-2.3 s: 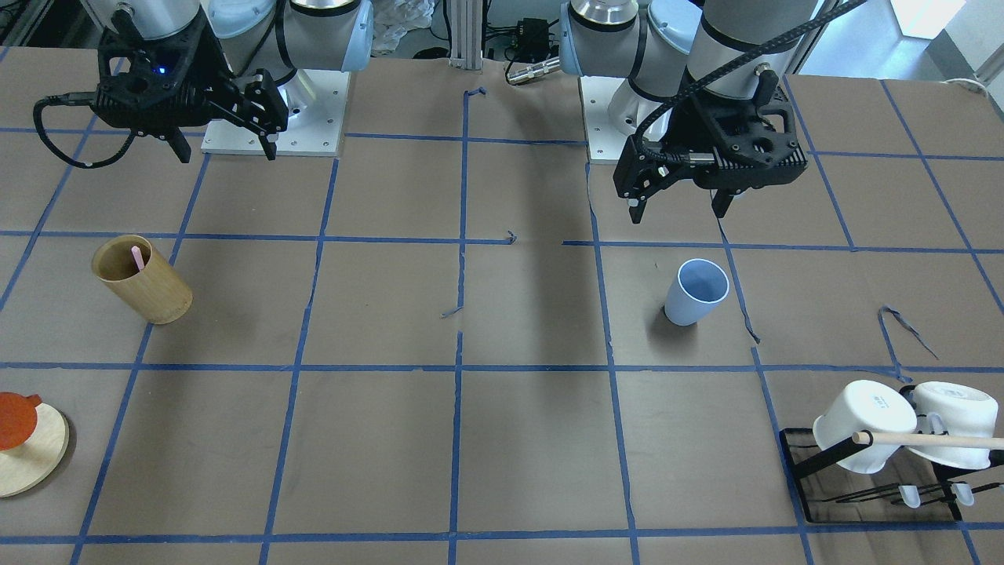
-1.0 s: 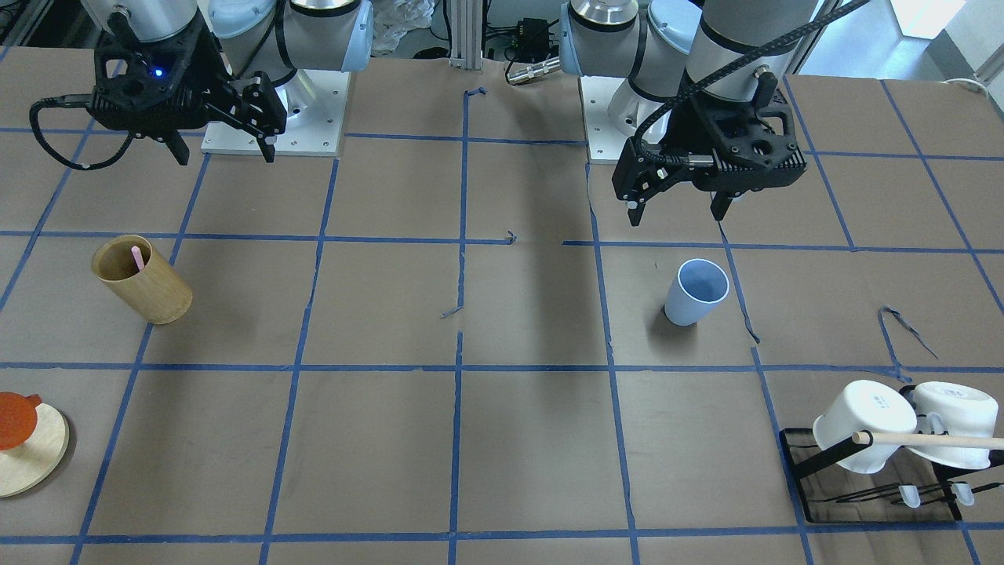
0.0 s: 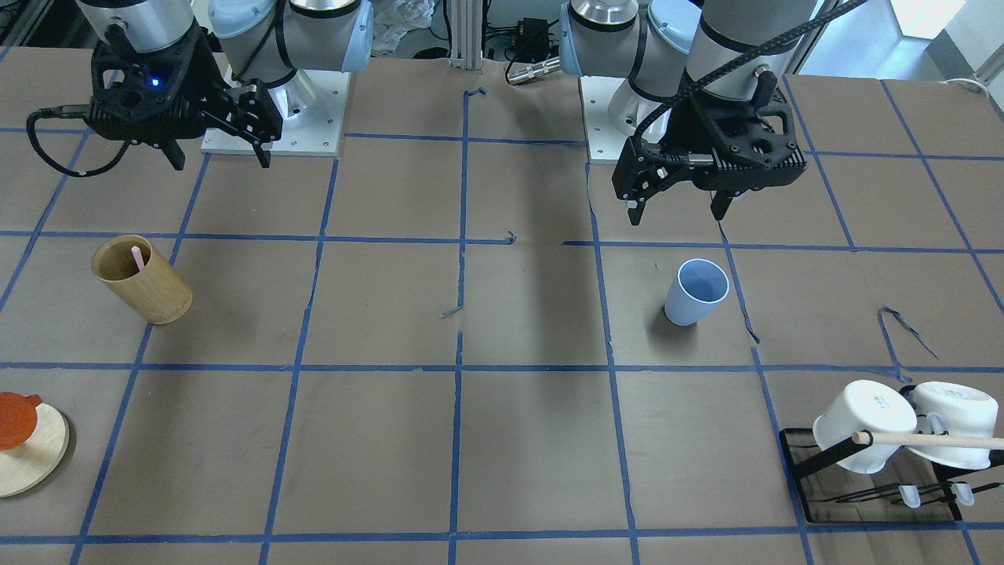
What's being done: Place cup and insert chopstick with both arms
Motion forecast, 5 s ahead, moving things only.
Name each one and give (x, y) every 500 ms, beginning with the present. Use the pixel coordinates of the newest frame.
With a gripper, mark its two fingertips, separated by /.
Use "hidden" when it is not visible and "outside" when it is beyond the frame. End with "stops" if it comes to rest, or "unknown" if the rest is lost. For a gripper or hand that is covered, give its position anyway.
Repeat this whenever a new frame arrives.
light blue cup: (696, 292) (696, 292) (696, 292) (696, 292) (696, 292) (696, 292) (696, 292) (696, 292) (653, 296) (607, 299) (556, 305)
pink chopstick: (147, 278) (147, 278) (147, 278) (147, 278) (147, 278) (147, 278) (147, 278) (147, 278) (144, 274) (140, 269) (134, 263)
robot's left gripper: (711, 215)/(636, 221) (711, 215)/(636, 220) (710, 215)/(636, 221) (711, 213)/(637, 219) (730, 227)/(660, 230) (790, 267)/(728, 267) (775, 273)/(718, 272) (750, 283)/(698, 282) (727, 290)/(705, 288) (695, 289)/(692, 289) (579, 295)/(576, 295)
robot's right gripper: (265, 163)/(187, 165) (268, 164)/(190, 166) (262, 170)/(184, 174) (192, 201)/(112, 221) (167, 224)/(95, 253) (166, 236)/(106, 261) (161, 249)/(123, 266) (153, 255)/(132, 265) (140, 259)/(132, 262) (122, 257)/(114, 260) (116, 250)/(108, 253)

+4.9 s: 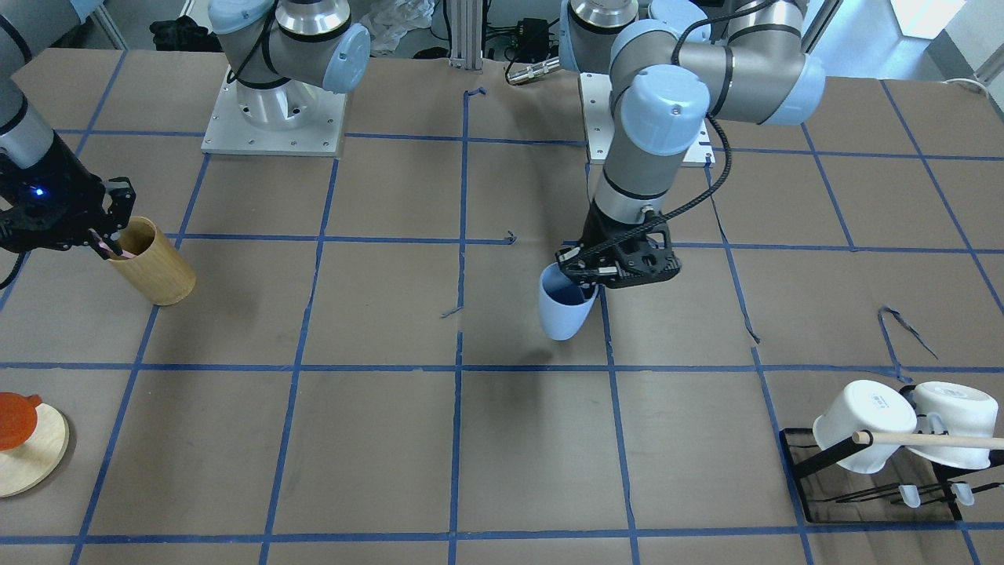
light blue cup: (566, 303) (472, 326) (466, 346) (466, 353) stops
pink chopstick: (136, 265) (111, 243) (89, 238) (137, 260) (209, 291) (323, 290) (416, 287) (444, 301) (458, 312) (450, 320) (442, 328)
robot's left gripper: (594, 293)/(590, 294) (491, 315)/(488, 316) (495, 335)/(492, 335) (487, 342)/(482, 343) (517, 331)/(480, 341) (651, 285)/(576, 291) (719, 234)/(641, 233) (728, 226)/(650, 226) stops
robot's right gripper: (117, 251)/(109, 254) (87, 230)/(78, 233) (54, 218)/(44, 220) (78, 244)/(67, 247) (167, 267)/(157, 272) (317, 257)/(307, 261) (432, 250)/(424, 254) (459, 268)/(451, 272) (463, 279)/(453, 284) (479, 259)/(410, 287) (381, 235)/(294, 251)

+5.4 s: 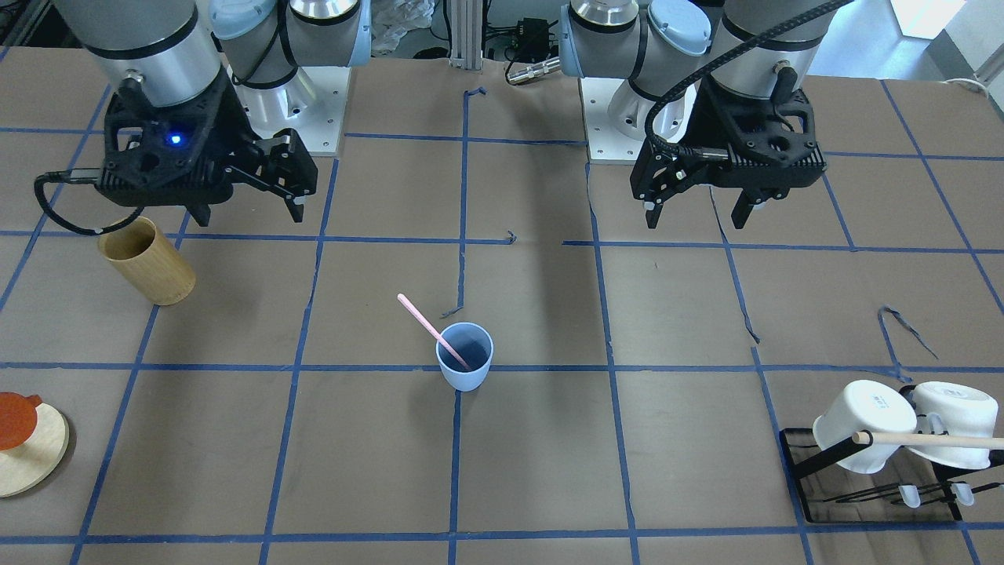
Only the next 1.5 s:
robot's right gripper: (299, 214)/(214, 218) (271, 177)/(191, 179) (269, 159)/(191, 162) (271, 159)/(193, 163)

